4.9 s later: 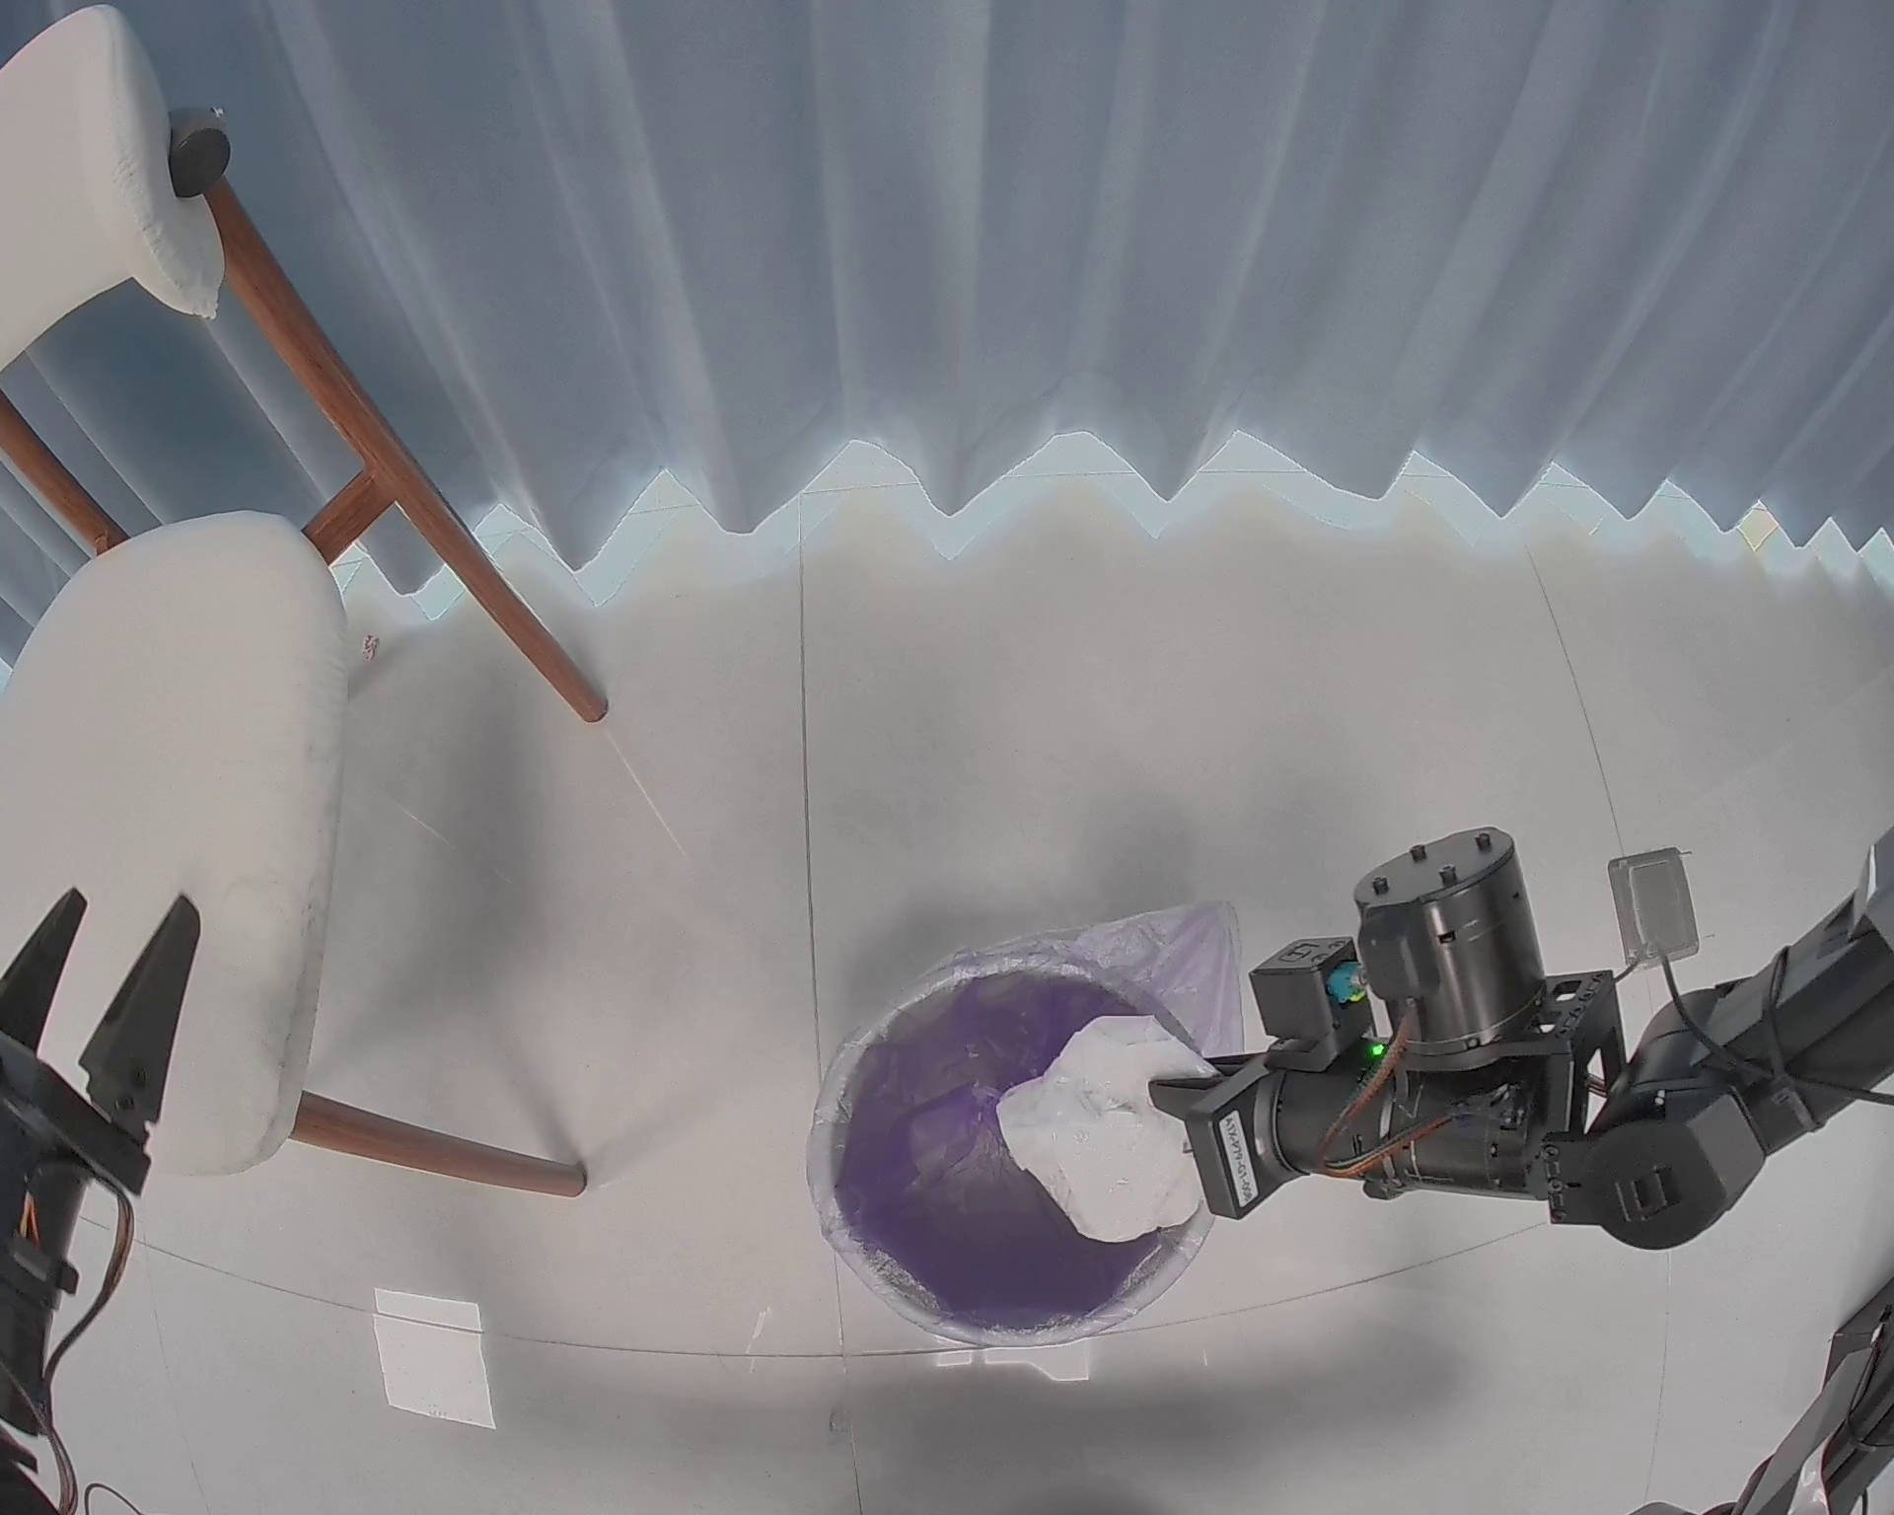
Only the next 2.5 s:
crumpled white paper: [1110, 1127] [1079, 1126] [1048, 1124] [1054, 1151] stops
robot's left gripper: [78, 899]/[183, 913] [106, 1237]/[237, 1298] [96, 1275]/[233, 1349] stops
robot's right gripper: [1164, 1094]/[1175, 1086] [1112, 1092]/[1123, 1085] [1022, 1121]/[1108, 1068] [1068, 1058]/[1209, 988] [1569, 832]/[1688, 833] [1793, 1073]/[1884, 1034]

